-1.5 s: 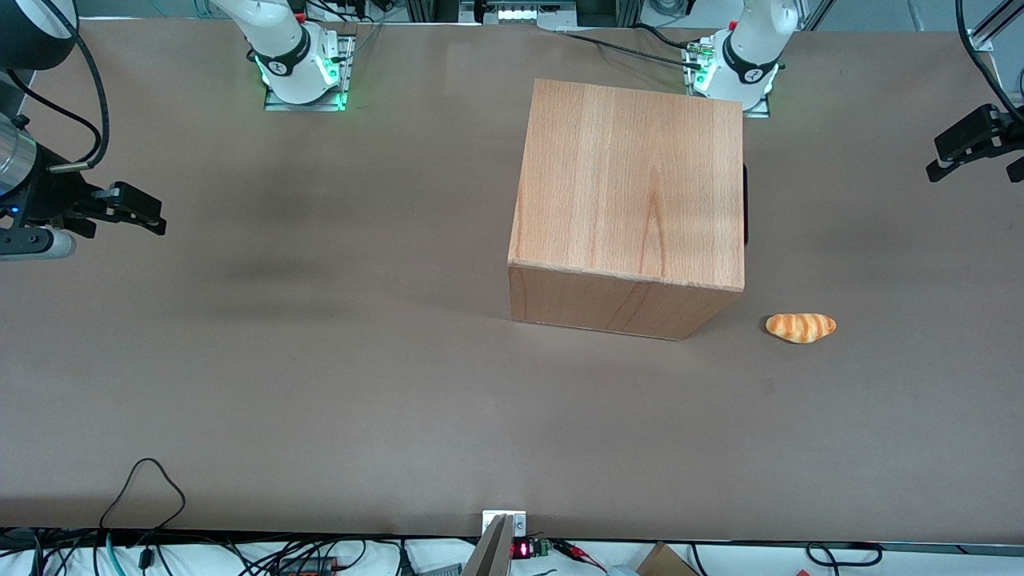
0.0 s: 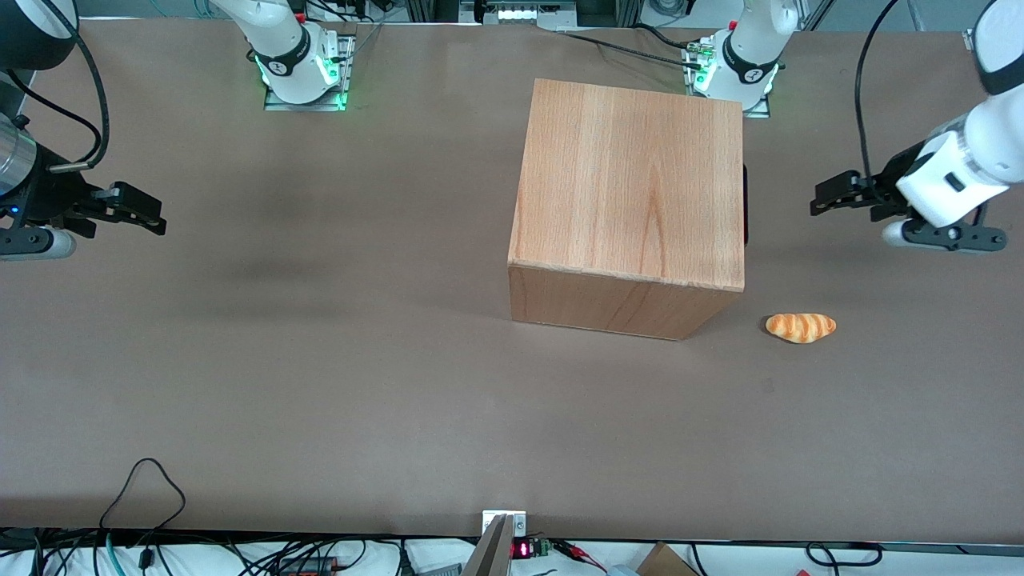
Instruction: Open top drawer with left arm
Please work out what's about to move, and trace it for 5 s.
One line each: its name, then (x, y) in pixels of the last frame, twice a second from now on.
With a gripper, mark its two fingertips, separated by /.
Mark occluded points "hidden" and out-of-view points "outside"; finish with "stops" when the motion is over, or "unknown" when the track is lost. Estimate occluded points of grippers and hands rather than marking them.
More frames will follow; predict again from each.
wooden top drawer with black handle: (653, 205) (653, 205) (653, 205) (653, 205) (653, 205) (653, 205) (657, 205) (672, 207) (694, 209) (721, 212) (741, 214)
gripper: (814, 210)/(869, 215) (782, 221)/(833, 227) (761, 226)/(810, 232) (753, 224)/(801, 230) (746, 222)/(793, 229) (744, 223)/(789, 231) (742, 227)/(787, 235) (757, 233)/(801, 239) (777, 236)/(822, 240) (802, 239)/(846, 240) (824, 242)/(867, 241)

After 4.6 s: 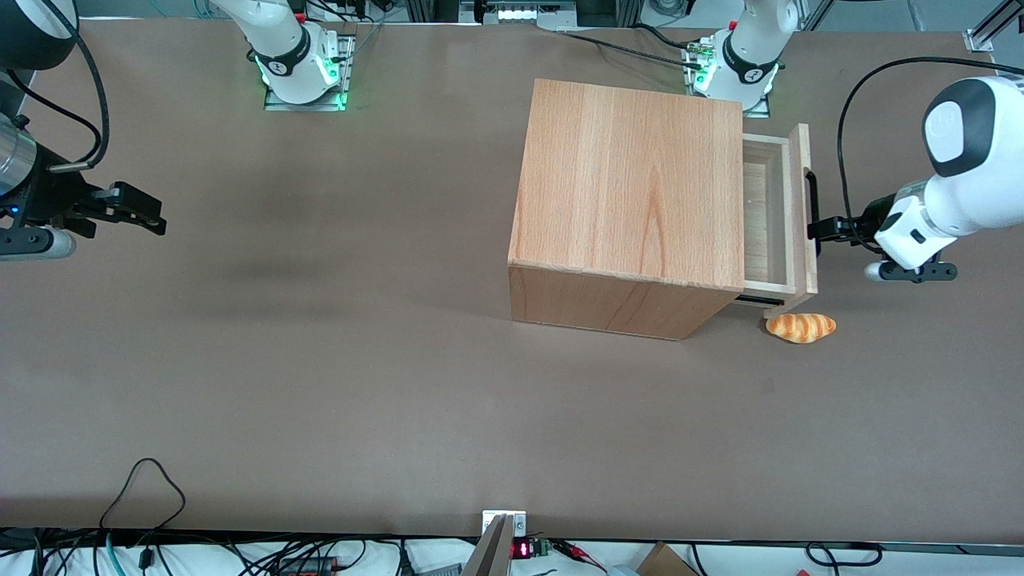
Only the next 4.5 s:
wooden top drawer with black handle: (726, 213) (745, 215) (763, 217) (781, 219) (790, 221) stops
gripper: (807, 240)/(851, 240) (828, 243)/(871, 241) (848, 245)/(891, 240) (860, 248)/(901, 241) (879, 246)/(918, 239) (904, 242)/(942, 235) (936, 230)/(988, 228) (916, 223)/(976, 225) (912, 206)/(980, 209) (923, 197)/(994, 201)

